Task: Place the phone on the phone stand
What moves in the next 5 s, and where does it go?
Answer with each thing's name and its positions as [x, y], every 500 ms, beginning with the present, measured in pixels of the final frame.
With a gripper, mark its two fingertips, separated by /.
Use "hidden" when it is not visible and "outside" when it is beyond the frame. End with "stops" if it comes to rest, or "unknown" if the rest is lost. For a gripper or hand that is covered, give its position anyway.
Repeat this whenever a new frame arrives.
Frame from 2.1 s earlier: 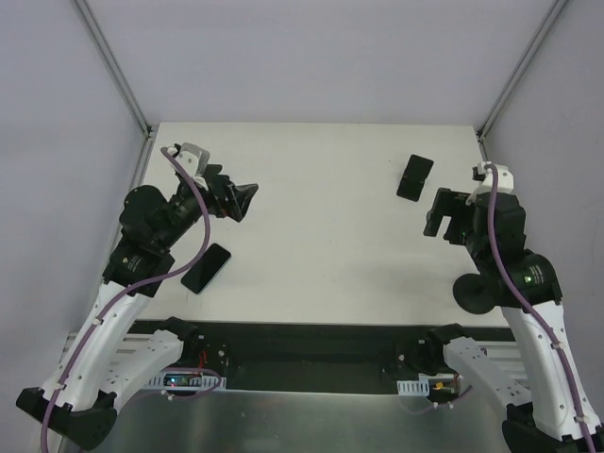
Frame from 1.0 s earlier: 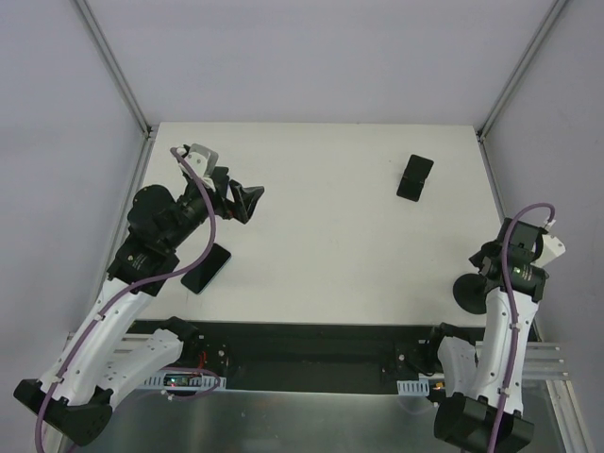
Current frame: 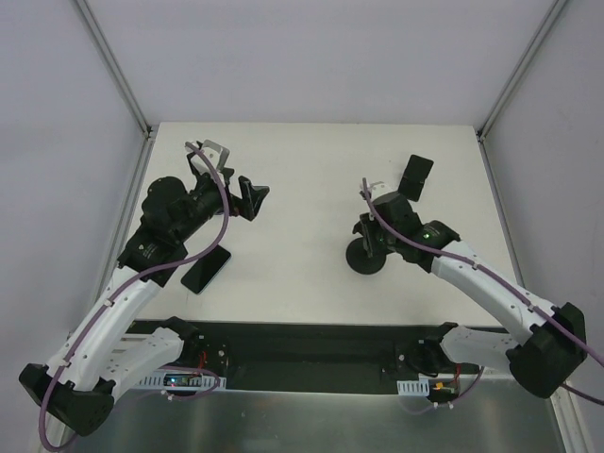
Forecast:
black phone stand with round base: [367, 249] [355, 252] stops
black phone with teal edge: [206, 268] [206, 268] [206, 268] [206, 268] [206, 268] [207, 268] [215, 273] [233, 288] stops
robot's left gripper: [235, 169]/[268, 186] [237, 171]/[270, 187] [235, 172]/[269, 185] [193, 204]/[223, 190] [175, 252]/[199, 229] [183, 265]/[203, 239] [206, 263]/[224, 238] [220, 270]/[249, 259] [231, 262]/[260, 272] [231, 269]/[257, 286] [238, 273]/[256, 287]
robot's right gripper: [367, 244]/[375, 242] [353, 247]/[359, 243] [342, 249]/[369, 234] [354, 242]/[384, 227] [371, 256]/[401, 238] [382, 258]/[413, 240] [378, 258]/[408, 239] [375, 258]/[406, 239] stops

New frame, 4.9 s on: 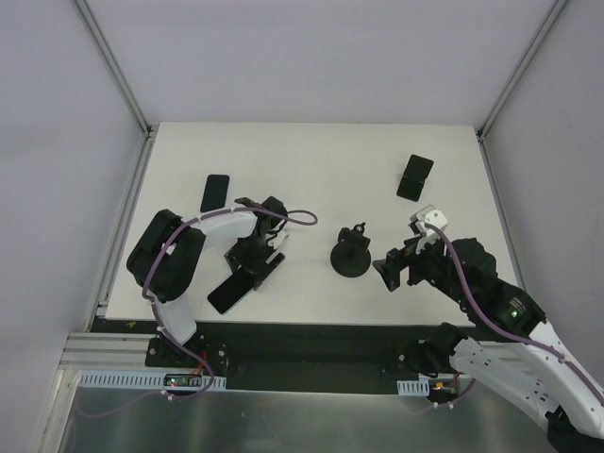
black phone with teal edge: [233, 288] [234, 290] [256, 258] [264, 235] [272, 236] [277, 235] [297, 239] [328, 249] [326, 255] [314, 237] [272, 228]
robot's left gripper: [237, 272]/[257, 287] [240, 274]/[257, 287] [250, 243]/[273, 250] [250, 223]/[274, 225] [257, 224]/[278, 224] [263, 223]/[284, 221] [272, 219]/[296, 221] [311, 226]/[312, 237] [329, 243]/[327, 247] [313, 217]/[314, 218] [271, 213]/[273, 213]
robot's right gripper: [374, 262]/[403, 242] [372, 262]/[402, 243] [363, 258]/[393, 243] [320, 253]/[349, 232] [282, 249]/[302, 233] [279, 242]/[284, 239] [296, 245]/[297, 244] [328, 260]/[328, 259] [325, 265]/[326, 264] [327, 263]/[348, 240] [355, 244]/[382, 240]

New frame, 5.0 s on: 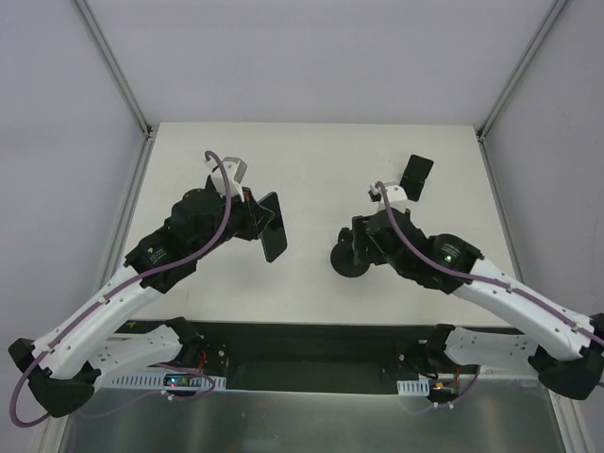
black phone stand with round base: [351, 253] [351, 253] [349, 253] [339, 255] [331, 257] [331, 257] [331, 257] [331, 257] [328, 259] [325, 266] [322, 264]
black phone with teal edge: [272, 227] [272, 230] [279, 235] [306, 248] [328, 257] [302, 269] [308, 271] [324, 270] [349, 263] [349, 257] [342, 257]
robot's left gripper: [272, 212]/[273, 212] [271, 216]/[272, 216] [274, 218]/[275, 219] [313, 245]/[313, 246] [332, 251]/[332, 253] [305, 264]/[305, 266] [312, 264]/[312, 266] [325, 263]/[324, 264] [356, 258]/[356, 259] [353, 251]/[352, 253] [345, 250]/[344, 251]
robot's right gripper: [356, 244]/[383, 239] [363, 242]/[375, 242] [361, 241]/[367, 241] [359, 238]/[360, 238] [351, 242]/[353, 241] [346, 247]/[355, 241] [348, 246]/[356, 241] [351, 242]/[352, 242] [346, 242]/[346, 242] stops

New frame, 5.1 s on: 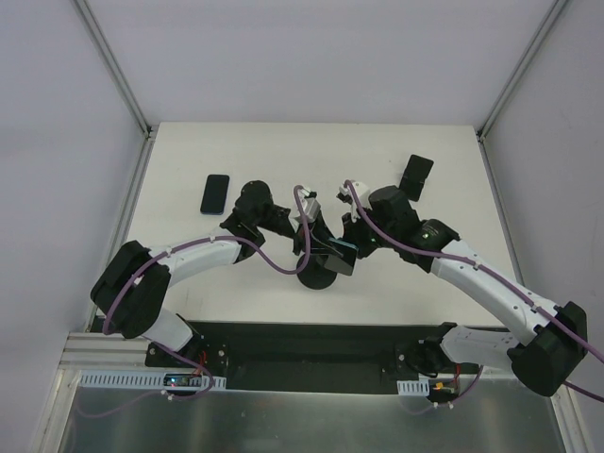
black phone stand with round base: [321, 263] [321, 263] [334, 258] [325, 250] [315, 244] [310, 248] [308, 249] [308, 249] [325, 241] [390, 243] [490, 277]
black phone with teal edge: [341, 257] [342, 257] [336, 246] [329, 236] [321, 230] [317, 235] [314, 234] [312, 234] [312, 233] hidden hidden
robot's left gripper: [344, 250]/[344, 251] [344, 248]/[344, 250] [335, 236]/[336, 238] [335, 226]/[337, 227] [324, 223]/[325, 224] [304, 222]/[322, 245] [251, 194]/[283, 214] [247, 159]/[285, 171] [246, 162]/[284, 177] stops
robot's right gripper: [341, 244]/[341, 244] [343, 243]/[343, 243] [356, 246]/[356, 246] [342, 259]/[360, 257] [355, 269]/[384, 258] [330, 260]/[354, 240] [310, 244]/[335, 224] [297, 232]/[328, 215] [308, 220]/[334, 212] [423, 198]/[451, 210] [514, 232]/[536, 256]

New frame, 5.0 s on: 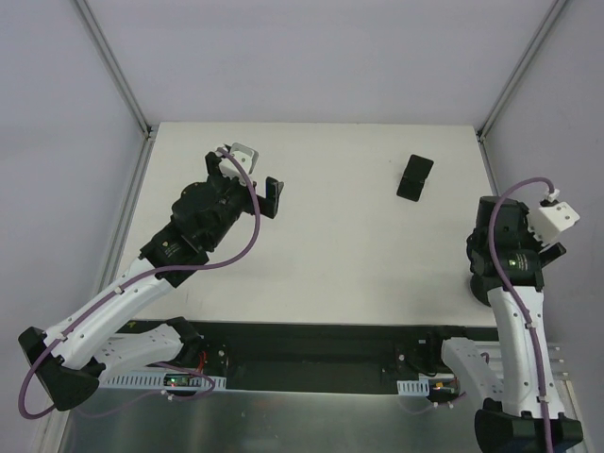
black folding phone stand: [415, 177] [415, 177] [415, 177] [415, 177] [415, 177] [415, 177] [415, 177] [415, 178] [416, 181] [442, 207] [467, 230]
robot's left gripper: [244, 165]/[282, 181] [244, 165]/[282, 182] [245, 165]/[283, 182] [246, 166]/[284, 182] [252, 168]/[288, 185] [253, 169]/[290, 186] [253, 169]/[289, 186] [253, 169]/[289, 187] [254, 170]/[290, 187] [259, 172]/[295, 190] [259, 172]/[295, 190]
robot's right gripper: [516, 234]/[538, 258] [522, 239]/[535, 266] [528, 237]/[538, 264] [532, 222]/[549, 258] [490, 148]/[528, 168] [421, 149]/[449, 161] [410, 149]/[438, 159] [411, 152]/[438, 163] [414, 162]/[433, 170] [461, 187]/[476, 204] [479, 210]/[488, 229]

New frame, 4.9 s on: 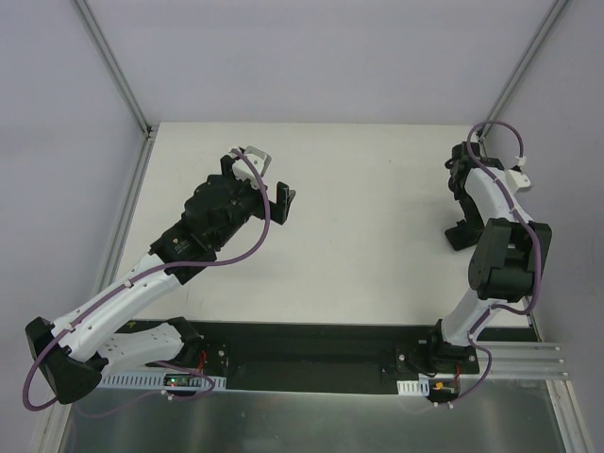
black phone with blue edge: hidden hidden hidden hidden [215, 194] [216, 194] [217, 194] [224, 196] [265, 206] [295, 219] [297, 222]
robot's left gripper: [259, 172]/[295, 190] [259, 172]/[295, 190] [258, 172]/[293, 189] [248, 175]/[284, 187] [177, 189]/[204, 176] [198, 203]/[224, 195] [205, 204]/[232, 203] [212, 204]/[230, 204] [263, 217]/[280, 216] [289, 232]/[305, 227] [291, 233]/[307, 229]
robot's right gripper: [478, 209]/[487, 228] [479, 211]/[486, 231] [477, 209]/[488, 235] [402, 181]/[433, 196] [329, 255]/[358, 248] [336, 250]/[364, 241] [340, 251]/[368, 242] [342, 251]/[372, 245] [340, 253]/[369, 252] [325, 211]/[346, 226] [303, 201]/[315, 212]

